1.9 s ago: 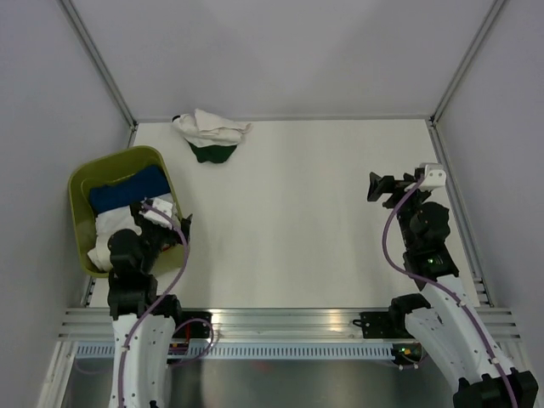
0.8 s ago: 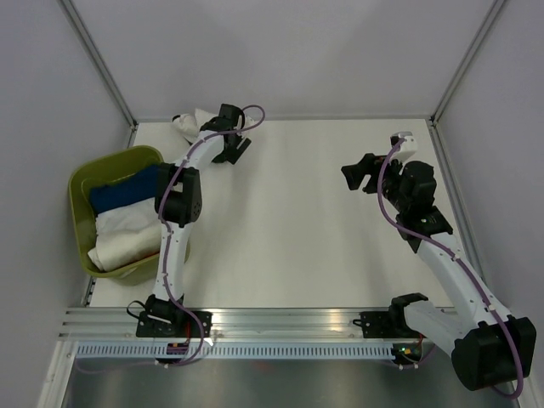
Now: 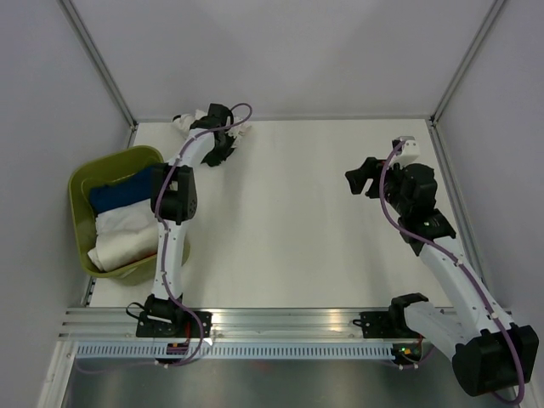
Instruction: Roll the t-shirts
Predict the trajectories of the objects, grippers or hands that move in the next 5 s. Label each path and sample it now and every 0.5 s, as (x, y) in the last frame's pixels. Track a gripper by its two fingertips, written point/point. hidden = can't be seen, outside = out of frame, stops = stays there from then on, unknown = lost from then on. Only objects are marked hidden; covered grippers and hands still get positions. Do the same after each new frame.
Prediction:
white and green Charlie Brown t-shirt: (212, 137) (240, 163) (276, 199) (278, 208) (270, 210) (285, 178) (306, 159) (303, 191) (302, 205) (305, 207) (306, 207)
robot's left gripper: (221, 161)/(221, 161) (252, 128)/(252, 128) (270, 129)/(270, 129) (278, 189)/(278, 189) (269, 177)/(269, 177) (237, 141)/(237, 141) (233, 118)/(233, 118) (263, 147)/(263, 147) (270, 160)/(283, 171) (278, 231)/(283, 251) (278, 233)/(282, 243)
robot's right gripper: (347, 172)/(369, 172) (355, 170)/(378, 169) (359, 164)/(382, 162) (330, 197)/(344, 198) (283, 217)/(296, 215) (285, 186)/(285, 186) (324, 143)/(324, 143) (322, 180)/(327, 179) (330, 211)/(330, 211) (332, 177)/(340, 177) (329, 189)/(329, 189)

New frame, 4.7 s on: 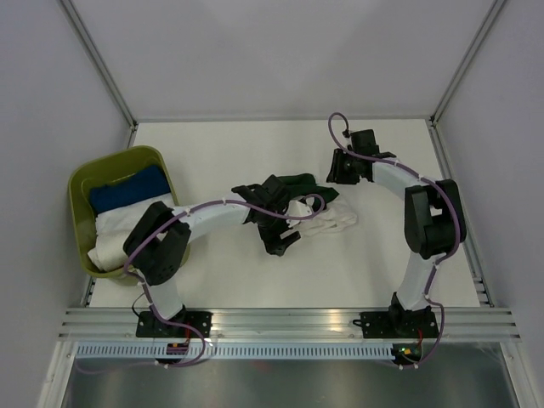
white and green Charlie Brown t-shirt: (306, 207) (306, 207) (291, 178) (299, 170) (301, 213) (302, 218) (303, 219) (303, 219) (305, 174) (293, 155) (301, 161)
robot's left gripper: (276, 234)/(282, 254) (280, 238)/(280, 238) (242, 165)/(242, 165) (209, 139)/(209, 139) (237, 160)/(252, 172) (257, 236)/(265, 252) (293, 245)/(298, 268) (286, 246)/(286, 246) (243, 127)/(243, 127) (216, 78)/(216, 78) (244, 104)/(264, 124)
robot's right gripper: (328, 180)/(336, 181) (329, 190)/(329, 190) (360, 134)/(360, 134) (417, 115)/(417, 115) (389, 157)/(389, 157) (386, 188)/(386, 188) (388, 188)/(388, 188) (395, 187)/(395, 187) (437, 137)/(437, 137) (450, 88)/(450, 88) (406, 124)/(406, 124)

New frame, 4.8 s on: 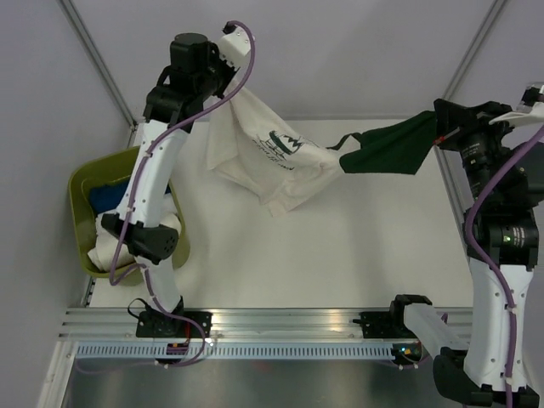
white and green Charlie Brown t-shirt: (299, 150) (303, 174) (305, 184) (305, 184) (312, 184) (332, 162) (308, 176) (309, 139) (322, 102) (307, 187) (301, 198)
robot's left gripper: (227, 71)/(229, 72) (280, 162)/(283, 169) (274, 218)/(277, 236) (278, 209)/(282, 224) (259, 209)/(259, 209) (203, 110)/(203, 110) (190, 90)/(190, 90) (178, 33)/(178, 33) (198, 86)/(198, 86) (209, 232)/(209, 232) (214, 221)/(214, 221)
robot's right gripper: (439, 98)/(439, 98) (399, 150)/(399, 150) (399, 155)/(399, 155) (402, 157)/(402, 157) (411, 149)/(411, 149) (497, 67)/(497, 67) (451, 50)/(451, 50) outside (471, 96)/(471, 96) (431, 218)/(431, 218) (416, 204)/(416, 204)

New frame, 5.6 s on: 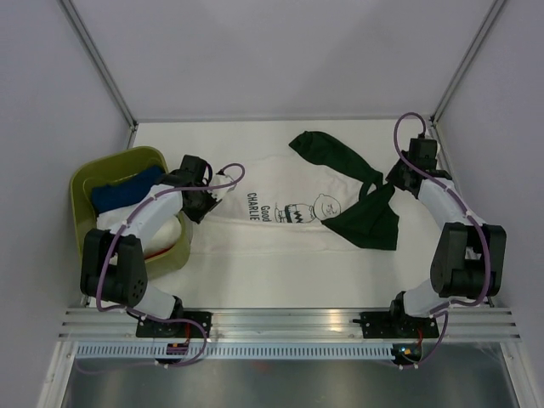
robot's left gripper: (201, 218)/(201, 218) (199, 221)/(199, 221) (200, 223)/(200, 223) (207, 221)/(207, 221) (209, 222)/(209, 222) (204, 195)/(220, 209) (211, 231)/(217, 238) (209, 239)/(215, 246) stops
robot's right gripper: (390, 179)/(390, 179) (382, 177)/(401, 184) (380, 232)/(392, 237) (402, 237)/(402, 237) (404, 245)/(404, 245) (401, 209)/(416, 217) (370, 232)/(378, 237) (371, 233)/(372, 234) (368, 212)/(368, 212) (330, 186)/(330, 186) (316, 185)/(332, 186)

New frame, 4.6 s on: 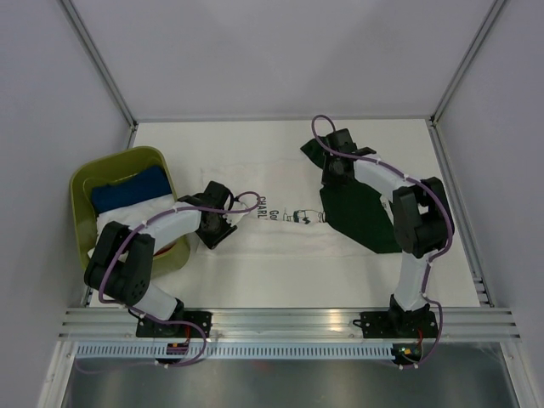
white and green Charlie Brown t-shirt: (303, 207) (303, 207) (304, 208) (307, 210) (307, 220) (307, 220) (307, 220) (307, 220) (308, 221) (308, 231) (310, 236)
robot's left gripper: (209, 239)/(215, 246) (207, 236)/(216, 247) (210, 244)/(215, 263) (211, 255)/(211, 255) (217, 264)/(218, 280) (225, 182)/(234, 191) (202, 183)/(218, 193) (211, 191)/(215, 194) (214, 186)/(214, 186) (208, 208)/(208, 208) (209, 205)/(209, 205)
robot's right gripper: (326, 185)/(326, 185) (318, 182)/(336, 183) (400, 229)/(417, 241) (410, 248)/(410, 248) (425, 248)/(433, 265) (386, 142)/(401, 147) (336, 152)/(349, 151) (343, 153)/(343, 153) (357, 148)/(357, 148) (379, 200)/(379, 200) (388, 211)/(388, 211)

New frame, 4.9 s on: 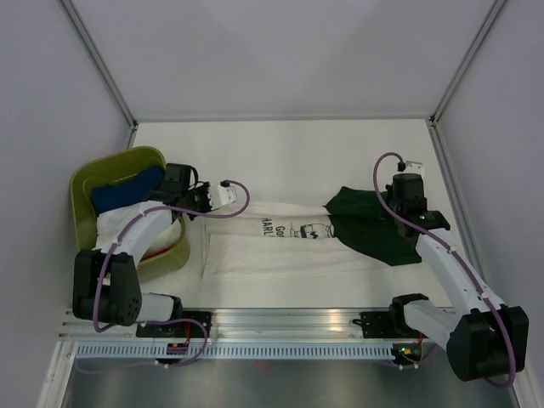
white and green Charlie Brown t-shirt: (309, 235) (311, 236) (312, 236) (312, 236) (311, 224) (311, 218) (310, 220) (309, 225) stops
robot's left gripper: (209, 205)/(209, 205) (212, 229)/(212, 229) (212, 229)/(212, 230) (212, 220)/(212, 220) (215, 177)/(215, 177) (215, 176)/(215, 176) (215, 180)/(215, 180) (214, 195)/(214, 196) (214, 206)/(214, 208) (212, 210)/(211, 225) (217, 212)/(215, 228)
robot's right gripper: (389, 209)/(389, 209) (378, 233)/(397, 244) (388, 209)/(397, 215) (385, 209)/(385, 209) (391, 163)/(391, 163) (391, 140)/(391, 140) (391, 141)/(391, 141) (403, 190)/(403, 190) (403, 210)/(403, 210) (388, 220)/(404, 214) (369, 202)/(381, 204)

